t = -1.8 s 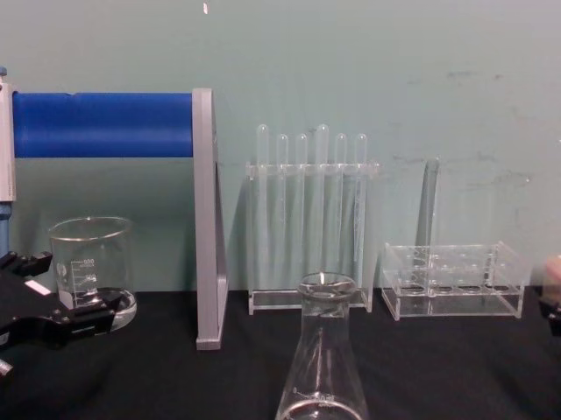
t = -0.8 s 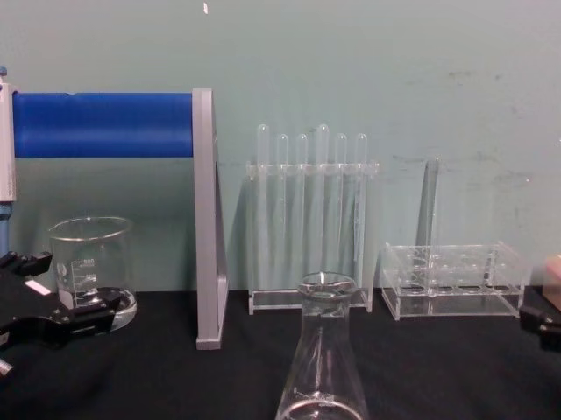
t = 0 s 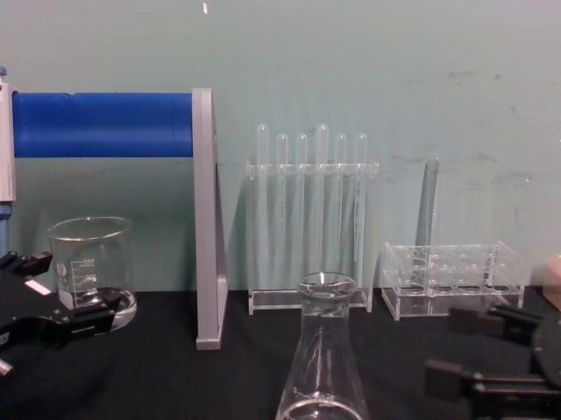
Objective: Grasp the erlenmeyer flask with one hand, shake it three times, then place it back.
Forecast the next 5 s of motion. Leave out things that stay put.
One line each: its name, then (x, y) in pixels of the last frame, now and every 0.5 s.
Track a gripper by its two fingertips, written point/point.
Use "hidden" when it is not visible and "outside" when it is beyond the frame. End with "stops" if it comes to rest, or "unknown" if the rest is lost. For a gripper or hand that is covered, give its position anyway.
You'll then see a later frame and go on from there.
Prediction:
glass erlenmeyer flask: (323, 385) (323, 385) (323, 385) (323, 385) (323, 385) (323, 385) (324, 382) (327, 369) (329, 355) (343, 316) (395, 199)
robot's right gripper: (424, 371)/(447, 314) (360, 364)/(391, 311) (324, 337)/(360, 291) (307, 335)/(344, 291) (294, 337)/(332, 293) (294, 337)/(332, 293) (294, 336)/(331, 293) (302, 325)/(322, 301) (304, 323)/(321, 303) (325, 247)/(347, 235) (398, 120)/(428, 116)

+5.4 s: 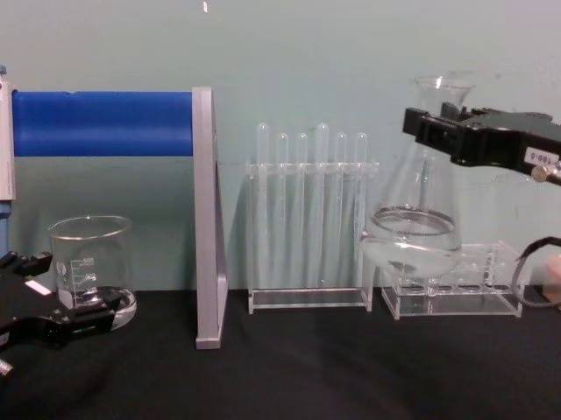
glass erlenmeyer flask: (420, 188) (305, 231) (359, 224) (414, 216) (459, 215) (424, 230) (339, 255) (292, 262) (335, 246) (363, 242) (365, 245)
robot's right gripper: (414, 117)/(444, 112) (290, 150)/(319, 138) (213, 180)/(243, 161) (362, 147)/(390, 137) (468, 148)/(498, 139) (411, 157)/(439, 147) (267, 192)/(295, 176) (267, 188)/(294, 172) (417, 152)/(445, 141) (467, 150)/(496, 140) (340, 176)/(367, 162)

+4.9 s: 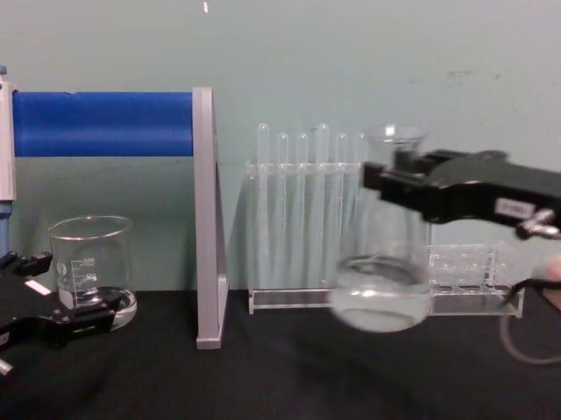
glass erlenmeyer flask: (385, 239) (284, 268) (323, 251) (445, 216) (477, 215) (381, 237) (316, 252) (321, 257) (321, 291) (321, 326) (320, 345)
robot's right gripper: (364, 171)/(391, 158) (261, 193)/(288, 177) (296, 177)/(323, 163) (449, 148)/(477, 140) (484, 145)/(513, 137) (353, 173)/(379, 162) (297, 180)/(323, 168) (308, 180)/(334, 169) (316, 226)/(340, 213) (308, 263)/(331, 247) (297, 285)/(319, 268)

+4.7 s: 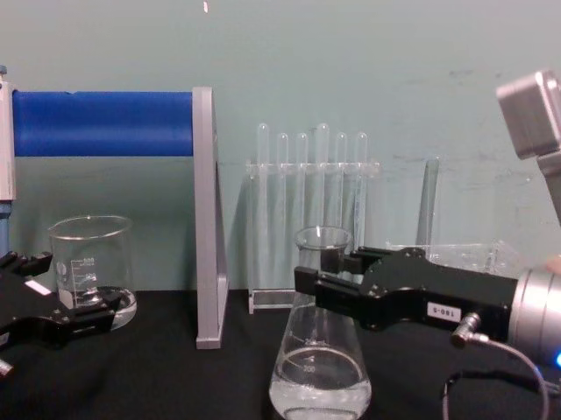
glass erlenmeyer flask: (321, 339) (320, 348) (318, 357) (317, 366) stops
robot's right gripper: (301, 272)/(323, 255) (296, 292)/(318, 275) (295, 301)/(317, 284) (294, 304)/(316, 287) (294, 304)/(316, 287) (289, 310)/(321, 284) (282, 317)/(330, 278) (285, 320)/(332, 281) (340, 349)/(382, 307) (401, 262)/(451, 233) (427, 194)/(492, 186)

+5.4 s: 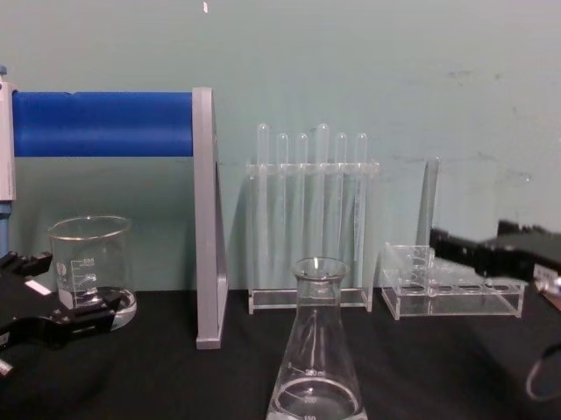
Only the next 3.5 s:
robot's right gripper: (436, 236)/(502, 226) (435, 293)/(500, 281) stops

